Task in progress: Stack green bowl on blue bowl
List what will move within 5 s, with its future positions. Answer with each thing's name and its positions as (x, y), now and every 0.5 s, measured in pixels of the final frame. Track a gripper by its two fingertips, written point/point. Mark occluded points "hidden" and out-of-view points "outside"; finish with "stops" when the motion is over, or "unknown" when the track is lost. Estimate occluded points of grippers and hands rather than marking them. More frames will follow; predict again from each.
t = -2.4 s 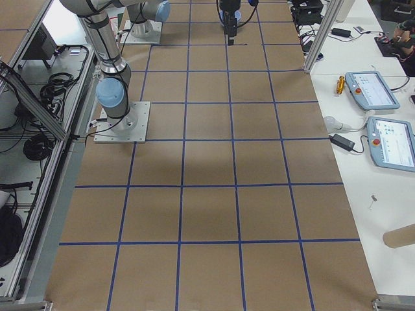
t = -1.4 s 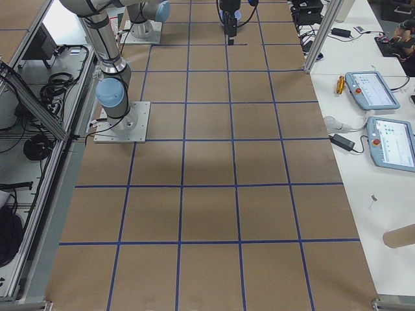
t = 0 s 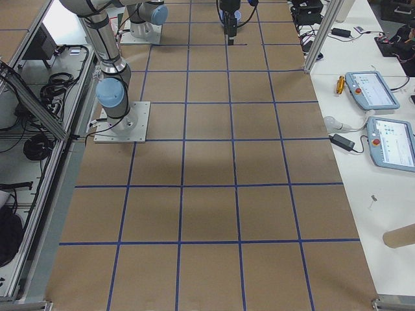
green bowl: hidden hidden hidden hidden (238, 2) (237, 5) (235, 9) (234, 11) stops
robot's left gripper: outside outside outside outside (228, 9)/(227, 9) (224, 13)/(224, 13) (225, 13)/(224, 13) (229, 5)/(222, 11) outside outside outside

